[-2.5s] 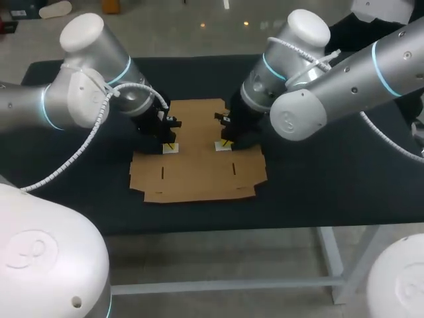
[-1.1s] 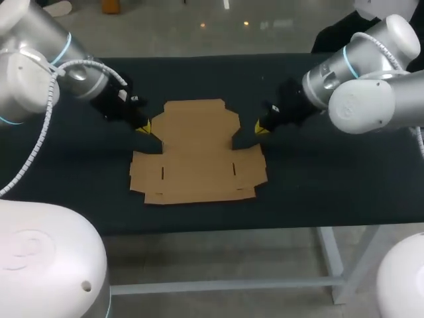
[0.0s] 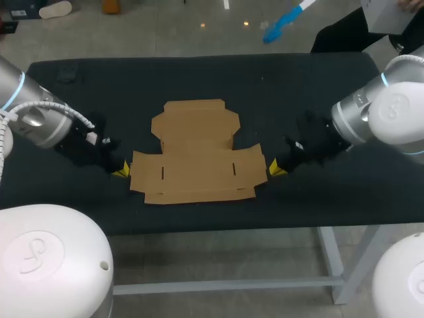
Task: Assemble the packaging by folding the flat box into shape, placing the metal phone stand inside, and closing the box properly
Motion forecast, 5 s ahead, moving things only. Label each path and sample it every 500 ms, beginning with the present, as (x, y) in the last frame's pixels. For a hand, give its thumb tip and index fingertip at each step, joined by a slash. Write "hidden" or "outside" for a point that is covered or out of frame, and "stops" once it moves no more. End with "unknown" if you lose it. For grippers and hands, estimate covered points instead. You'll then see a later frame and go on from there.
blue and white hockey stick: (305, 5) (279, 49) (270, 68) (259, 70) (247, 69) (234, 69) (218, 79) hidden hidden hidden hidden
white cardboard box: (388, 12) (390, 13) (392, 13) (392, 14) (392, 14) (392, 15) (390, 18) (382, 12) (374, 7) (368, 4) (371, 5)
hand on the left: outside (319, 4)/(331, 7) (317, 11)/(330, 12) (309, 15)/(323, 15) (300, 17)/(315, 17) (291, 19)/(307, 19) (280, 32)/(295, 34) outside outside outside outside
hand on the right: (401, 1)/(398, 6) (406, 1)/(403, 6) (406, 2)/(405, 9) (405, 2)/(406, 11) (404, 3)/(406, 12) (403, 3)/(406, 13) (399, 12)/(404, 21) (395, 8)/(397, 17) (390, 5)/(390, 13) (381, 3)/(379, 11) (372, 9)/(371, 17)
robot's left gripper: (123, 170) (119, 187) (125, 194) (127, 198) (125, 199) (125, 199) (125, 199) (124, 199) (128, 201) (130, 201) (132, 202)
robot's right gripper: (276, 170) (280, 187) (280, 196) (277, 200) (280, 203) (281, 203) (281, 203) (282, 200) (276, 196) (271, 197) (264, 197)

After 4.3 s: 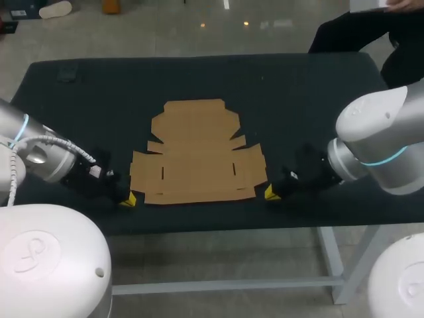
blue and white hockey stick: hidden hidden hidden (335, 31) (377, 26) hidden hidden hidden hidden hidden hidden
white cardboard box: (370, 3) (366, 5) (378, 6) (379, 6) hidden hidden hidden hidden hidden (397, 3) (389, 8)
hand on the left: outside outside outside (380, 13)/(384, 19) (386, 6)/(392, 10) outside outside outside outside outside (396, 8)/(400, 10)
hand on the right: (388, 3)/(386, 10) (371, 4)/(368, 12) (374, 18)/(374, 24) (384, 16)/(382, 23) (396, 6)/(395, 12) outside outside outside outside (396, 9)/(401, 16) (382, 21)/(388, 26)
robot's left gripper: (129, 201) (131, 201) (133, 202) (135, 201) (136, 201) (144, 198) (150, 197) (153, 197) (157, 195) (162, 195) (163, 193)
robot's right gripper: (272, 196) (268, 198) (261, 196) (257, 194) (257, 194) (257, 192) (256, 190) (252, 188) (249, 187) (245, 187) (243, 188)

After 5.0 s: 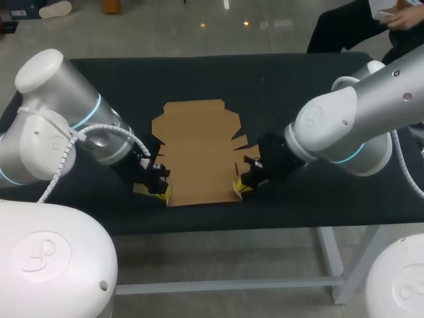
white cardboard box: (389, 8) (384, 10) (380, 12) (374, 9) (360, 5) hidden (379, 3) (374, 3) (368, 3) (371, 4) (371, 2)
hand on the left: (396, 8)/(400, 10) (387, 14)/(392, 17) (384, 15)/(388, 18) (383, 7)/(388, 10) outside outside outside outside outside outside outside
hand on the right: (382, 21)/(388, 26) (383, 23)/(382, 28) (382, 23)/(379, 29) (384, 12)/(375, 25) (382, 6)/(377, 14) (384, 4)/(375, 8) (376, 7)/(368, 10) (374, 10)/(366, 15) (370, 7)/(365, 12) (371, 11)/(367, 17) (371, 7)/(364, 13)
robot's left gripper: (163, 193) (168, 196) (174, 197) (174, 198) (173, 197) (154, 181) (134, 161) (128, 148) (128, 137) (129, 136) (134, 139)
robot's right gripper: (243, 188) (240, 190) (238, 192) (237, 195) (238, 193) (253, 180) (273, 161) (284, 147) (284, 141) (278, 138) (272, 140)

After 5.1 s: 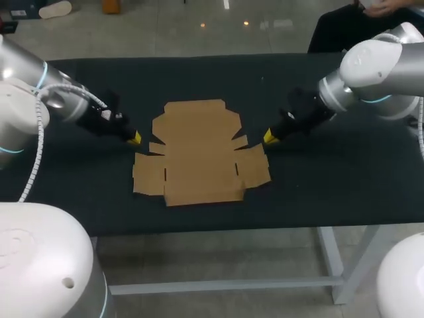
white cardboard box: (371, 2) (376, 2) hidden hidden (370, 4) hidden hidden hidden hidden hidden (335, 10)
hand on the right: (371, 7)/(364, 12) (374, 6)/(368, 9) (386, 2)/(382, 7) (389, 2)/(385, 7) (393, 5)/(390, 10) outside outside outside (388, 1)/(379, 5) (391, 1)/(385, 5) (388, 5)/(387, 10)
robot's left gripper: (136, 139) (142, 143) (144, 145) (144, 145) (144, 144) (144, 144) (144, 144) (145, 144) (148, 144) (152, 143) (157, 143)
robot's right gripper: (270, 140) (265, 142) (261, 143) (261, 140) (261, 137) (257, 138) (251, 140) (248, 139) (247, 138) (246, 136) (243, 136)

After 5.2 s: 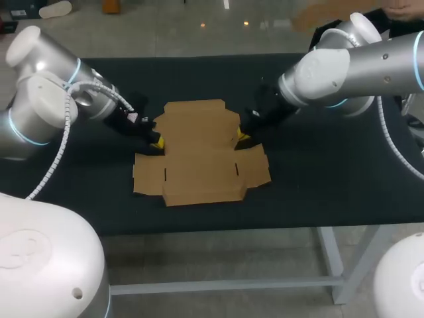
blue and white hockey stick: hidden hidden hidden (403, 6) (407, 15) hidden hidden (291, 4) (253, 4) (263, 3) hidden
white cardboard box: (335, 10) (335, 20) hidden hidden hidden hidden hidden hidden hidden hidden hidden
hand on the left: outside outside outside (373, 1)/(365, 7) (391, 2)/(382, 3) outside outside (368, 1)/(362, 3) outside outside outside
hand on the right: (386, 7)/(387, 14) (387, 11)/(378, 23) (398, 10)/(392, 19) (406, 9)/(403, 15) outside outside (391, 20)/(392, 28) (403, 20)/(400, 29) (399, 20)/(397, 28) (393, 22)/(391, 31) outside
robot's left gripper: (159, 143) (164, 144) (167, 145) (171, 146) (172, 146) (173, 147) (170, 142) (151, 137) (137, 135) (130, 132) (121, 127)
robot's right gripper: (242, 137) (240, 137) (237, 138) (234, 140) (233, 142) (230, 145) (231, 139) (257, 136) (271, 133) (277, 130) (273, 126)

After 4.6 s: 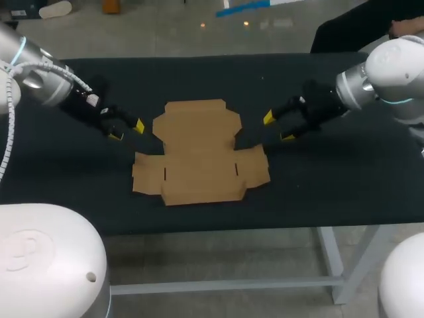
white cardboard box: hidden hidden hidden hidden hidden hidden (388, 3) hidden (393, 7) (399, 11) (403, 15)
hand on the right: (392, 23)/(390, 32) outside outside outside outside outside (377, 3)/(384, 8) (376, 7)/(380, 13) (388, 21)/(390, 30) (390, 10)/(402, 22) (392, 1)/(411, 16)
robot's left gripper: (128, 131) (120, 127) (115, 125) (112, 122) (111, 122) (109, 122) (104, 124) (103, 126) (106, 127) (106, 129) (107, 121)
robot's right gripper: (278, 129) (272, 125) (261, 121) (251, 118) (243, 119) (241, 120) (234, 121) (231, 123) (233, 118) (237, 115) (236, 110)

